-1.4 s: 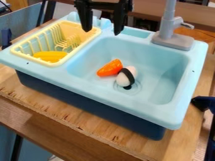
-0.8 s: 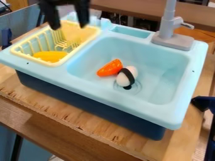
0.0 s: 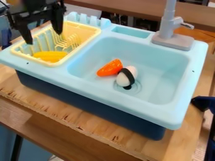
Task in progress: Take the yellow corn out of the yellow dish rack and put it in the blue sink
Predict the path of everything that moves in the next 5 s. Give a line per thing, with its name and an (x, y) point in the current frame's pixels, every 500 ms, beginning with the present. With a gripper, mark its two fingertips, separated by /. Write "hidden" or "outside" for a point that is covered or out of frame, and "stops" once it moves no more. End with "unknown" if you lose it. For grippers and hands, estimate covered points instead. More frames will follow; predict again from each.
yellow corn: (50, 57) (50, 57) (50, 57) (50, 57) (51, 56) (65, 26) (98, 30) (139, 66) (158, 78) (158, 81) (151, 86)
black robot gripper: (30, 44)/(59, 34) (31, 45)/(48, 31) (33, 53)/(44, 38) (46, 61)/(55, 47) (54, 65)/(64, 53) (67, 38)/(77, 28) (95, 42)/(110, 34) (129, 77)/(151, 70) (145, 87)/(168, 86) (146, 84)/(171, 87) (140, 80)/(169, 83)

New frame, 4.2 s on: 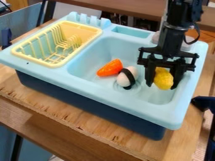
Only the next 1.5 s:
yellow corn: (163, 78) (156, 83) (148, 87) (143, 91)
black robot gripper: (149, 86)/(172, 89) (144, 83)/(170, 85) (138, 79)/(168, 82) (134, 76)/(166, 79)

